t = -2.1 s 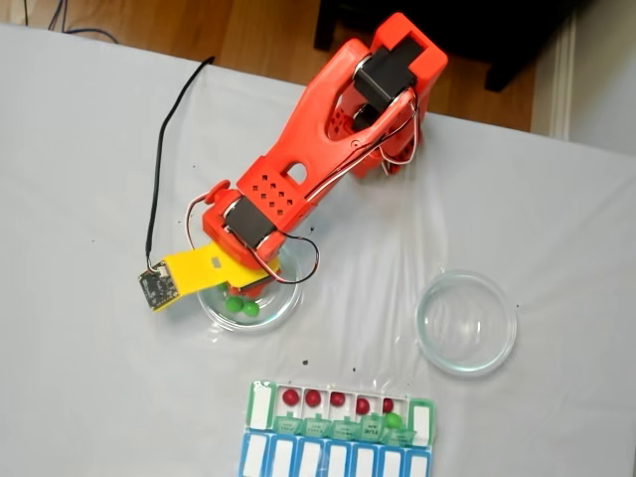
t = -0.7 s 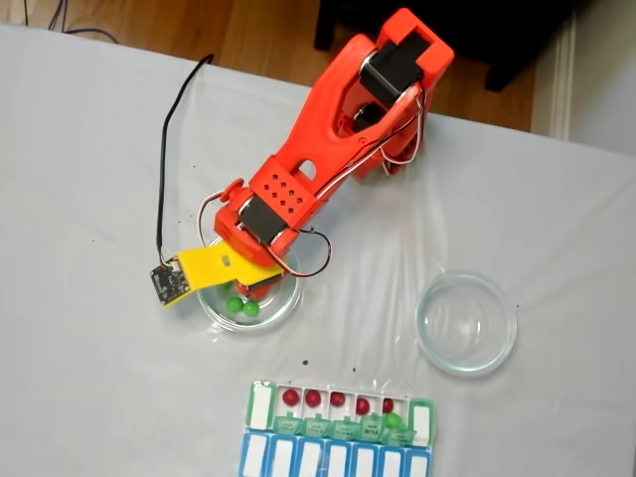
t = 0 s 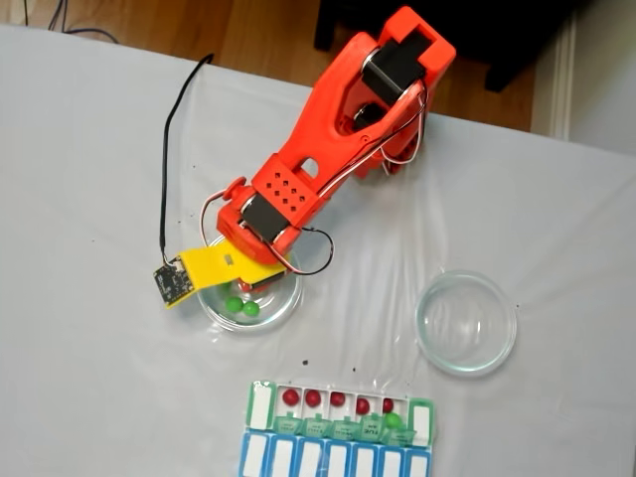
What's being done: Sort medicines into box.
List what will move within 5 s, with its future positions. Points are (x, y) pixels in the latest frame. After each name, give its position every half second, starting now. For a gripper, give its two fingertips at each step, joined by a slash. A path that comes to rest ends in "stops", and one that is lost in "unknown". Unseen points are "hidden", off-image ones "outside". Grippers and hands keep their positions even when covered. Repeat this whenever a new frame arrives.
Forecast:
red robot gripper: (248, 283)/(262, 268) (252, 280)/(264, 268) (254, 277)/(266, 265) (291, 303)/(305, 292) (353, 347)/(367, 337) (365, 375)/(380, 367) (364, 399)/(380, 394) (363, 414)/(379, 410) (364, 414)/(381, 410) stops

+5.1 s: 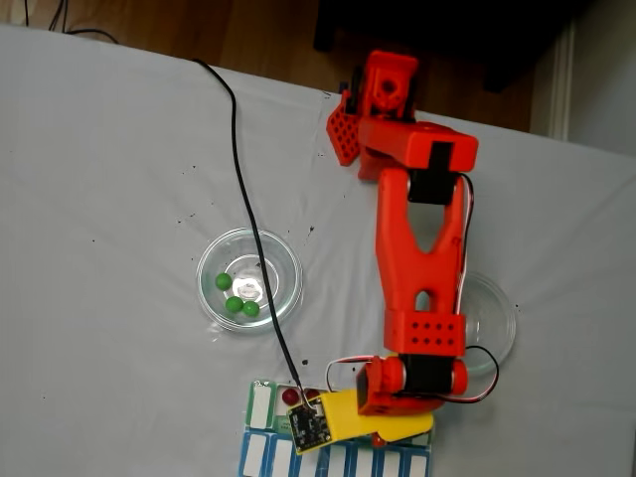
red robot gripper: (365, 419)/(386, 412) (349, 390)/(371, 384) (295, 298)/(317, 297) (271, 304)/(292, 303) (252, 307)/(273, 305) (247, 307)/(268, 304) (242, 307)/(262, 298) (237, 309)/(258, 293) (232, 312)/(253, 287) stops

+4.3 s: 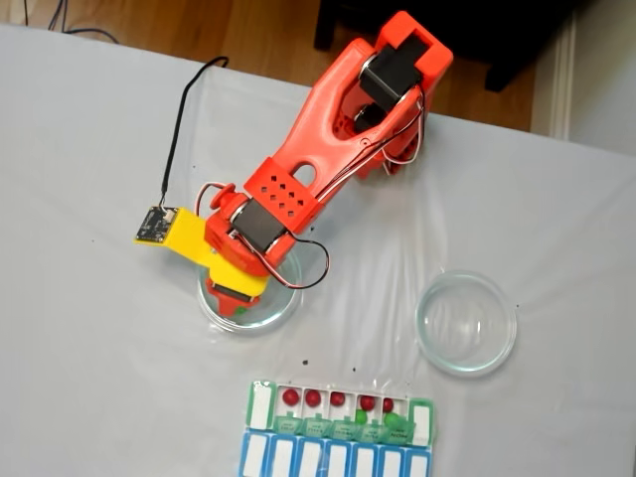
green pill: (238, 306) hidden hidden hidden (228, 296) (228, 296) (228, 296) (228, 296) (227, 295) (227, 295) hidden
red robot gripper: (230, 313)/(250, 284) (230, 314)/(251, 286) (231, 316)/(252, 288) (236, 318)/(254, 291) (241, 318)/(256, 294) (245, 318)/(257, 295) (246, 317)/(257, 296) stops

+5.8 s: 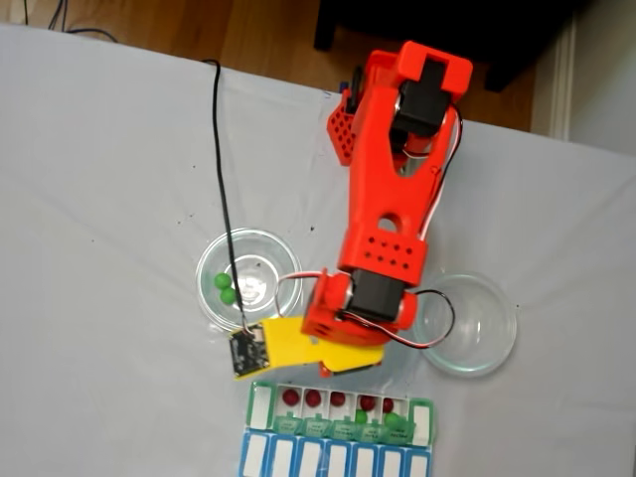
red robot gripper: (336, 362)/(351, 355) (335, 376)/(351, 370) (336, 389)/(352, 383) (335, 403)/(351, 398) (336, 409)/(352, 404) (337, 409)/(353, 404) (339, 409)/(358, 404) (345, 409)/(367, 401) (348, 396)/(371, 387) (313, 353)/(335, 344) (268, 305)/(289, 295)

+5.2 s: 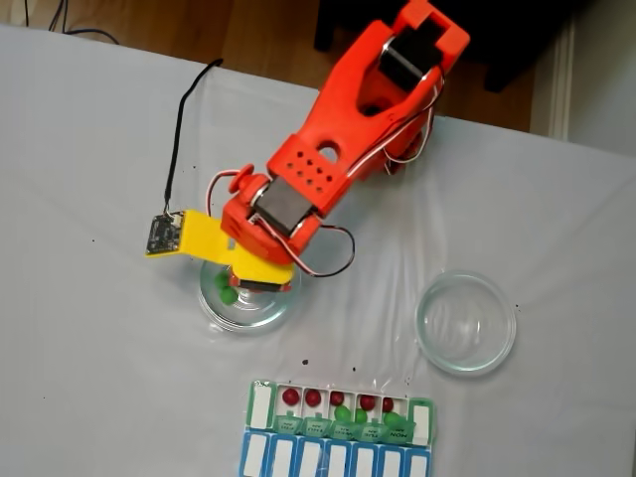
red robot gripper: (250, 285)/(270, 275) (237, 296)/(254, 280) (230, 296)/(249, 278) (224, 297)/(244, 277) (218, 297)/(240, 275) stops

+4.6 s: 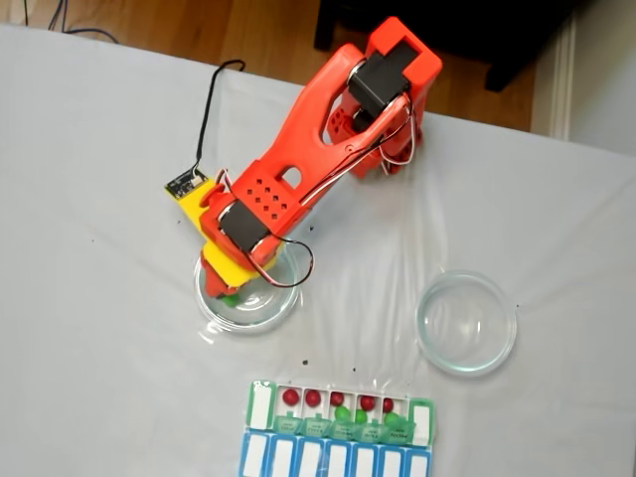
red robot gripper: (213, 295)/(240, 269) (215, 299)/(242, 271) (223, 308)/(247, 277) (225, 313)/(249, 281) (223, 311)/(246, 280) (222, 308)/(244, 278) (221, 305)/(242, 276) (223, 303)/(241, 276) (230, 295)/(241, 276) (232, 292)/(241, 276) (234, 290)/(243, 275)

